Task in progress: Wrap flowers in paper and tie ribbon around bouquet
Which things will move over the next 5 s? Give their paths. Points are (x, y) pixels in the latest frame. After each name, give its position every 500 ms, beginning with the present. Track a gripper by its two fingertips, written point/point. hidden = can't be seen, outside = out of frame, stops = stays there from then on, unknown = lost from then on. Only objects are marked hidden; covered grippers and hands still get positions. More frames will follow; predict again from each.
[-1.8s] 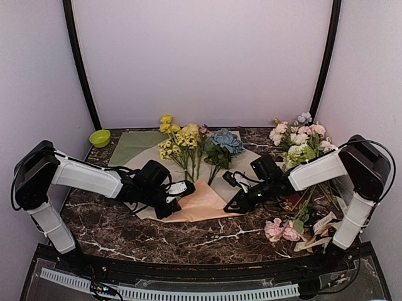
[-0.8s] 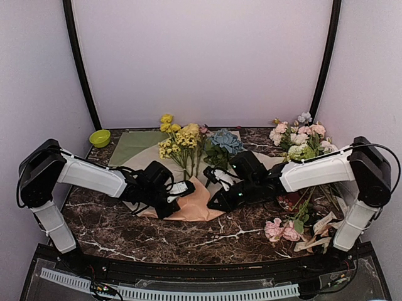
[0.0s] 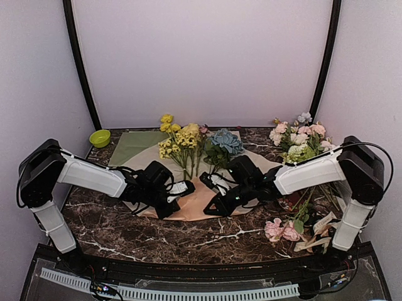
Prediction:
robot's left gripper: (178, 208)/(178, 208) (174, 201)/(178, 209) (199, 201)/(201, 205) (198, 213)/(199, 216) (172, 216)/(174, 218) (153, 218)/(155, 219) (145, 207)/(147, 208) (161, 214)/(163, 215) (160, 218)/(162, 220) stops
robot's right gripper: (205, 211)/(206, 210) (219, 216)/(220, 215) (220, 216)/(221, 215) (220, 216)/(221, 215) (220, 216)/(221, 216) (221, 216)/(222, 216) (221, 217)/(222, 216) (221, 217)/(222, 217) (203, 211)/(204, 210) (193, 222)/(193, 221) (216, 224)/(217, 223)

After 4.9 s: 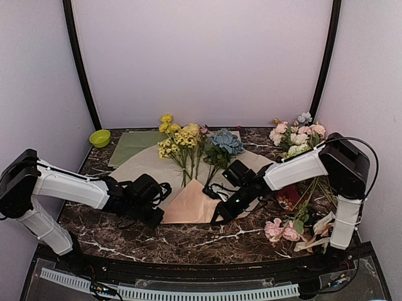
robot's left gripper: (159, 217)/(161, 219) (159, 217)/(161, 218) (159, 218)/(161, 219) (159, 217)/(161, 219) (159, 217)/(161, 218) (159, 217)/(161, 218) (159, 217)/(161, 218) (139, 191)/(153, 191) (126, 210)/(137, 200) (130, 204)/(136, 199) (138, 189)/(138, 189)
robot's right gripper: (213, 224)/(213, 223) (231, 223)/(232, 223) (193, 213)/(194, 212) (213, 219)/(214, 218) (232, 219)/(233, 219) (232, 205)/(233, 204) (182, 216)/(183, 216) stops

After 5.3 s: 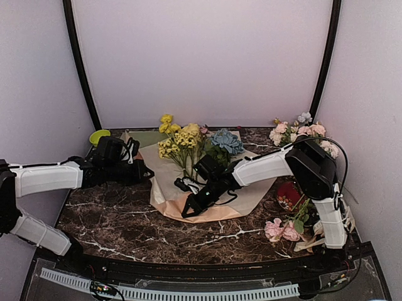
peach wrapping paper: (202, 177) (206, 177) (209, 176) (212, 177) (217, 178) (215, 179) (208, 179) (202, 179) (196, 179) stops
robot's left gripper: (153, 174)/(153, 174) (173, 169)/(173, 169) (173, 170)/(173, 170) (183, 160)/(183, 159) (198, 171)/(198, 171) (170, 172)/(176, 171) (150, 164)/(159, 168) (181, 210)/(185, 215) (160, 219)/(162, 221) (143, 216)/(146, 217) (168, 208)/(170, 210)
robot's right gripper: (184, 217)/(184, 216) (185, 216)/(186, 216) (196, 210)/(197, 210) (197, 210)/(198, 210) stops

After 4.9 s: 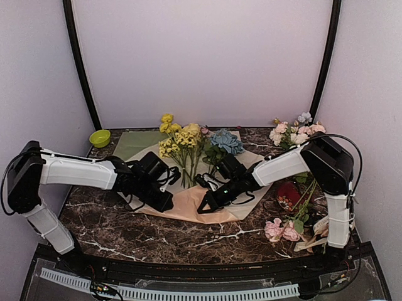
peach wrapping paper: (196, 179) (196, 179) (196, 179) (196, 179) (195, 179) (193, 179) (193, 179) (196, 177) (207, 175) (210, 172) (214, 172)
robot's left gripper: (170, 205)/(172, 207) (152, 215)/(154, 216) (126, 215)/(130, 214) (130, 220)/(143, 210) (140, 219)/(151, 208) (142, 216)/(145, 213) (142, 215)/(142, 215) (141, 209)/(141, 208) (164, 185)/(164, 185) (179, 183)/(179, 183) (190, 183)/(190, 184)
robot's right gripper: (199, 212)/(200, 212) (199, 212)/(199, 212) (199, 212)/(199, 212) (199, 212)/(199, 212) (198, 213)/(198, 213) (197, 213)/(198, 213) (186, 209)/(187, 209) (180, 213)/(180, 213) (181, 212)/(181, 212) (188, 209)/(189, 209) (208, 207)/(209, 208)

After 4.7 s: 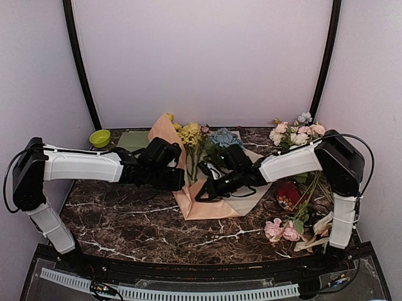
peach wrapping paper: (211, 171) (216, 172) (217, 172) stops
robot's left gripper: (183, 183)/(184, 183) (201, 184)/(201, 184) (208, 195)/(209, 196) (208, 197)/(208, 197) (208, 197)/(208, 197) (222, 195)/(227, 202) (223, 206)/(226, 213) (225, 210)/(228, 216) (238, 195)/(241, 201) (208, 188)/(210, 191) (209, 201)/(211, 205)
robot's right gripper: (196, 200)/(197, 200) (207, 207)/(207, 207) (214, 202)/(215, 202) (214, 153)/(224, 157) (210, 156)/(214, 157) (214, 158)/(214, 159) (214, 156)/(215, 156) (224, 168)/(224, 168) (224, 173)/(225, 174) stops

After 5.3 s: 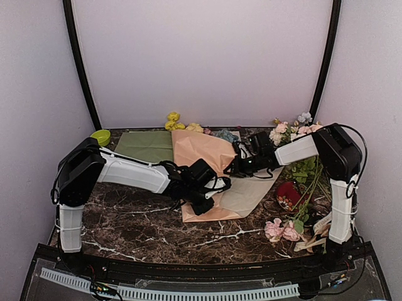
robot's left gripper: (209, 203)/(211, 207) (210, 203)/(212, 207) (213, 207)/(215, 212) (213, 203)/(215, 208) (187, 174)/(191, 175) (168, 161)/(173, 162) (161, 144)/(165, 144) (166, 145)/(171, 147) (180, 183)/(184, 185) (168, 181)/(172, 182) (182, 196)/(185, 199)
robot's right gripper: (225, 171)/(226, 172) (234, 151)/(237, 152) (210, 183)/(212, 184) (213, 194)/(215, 194) stops

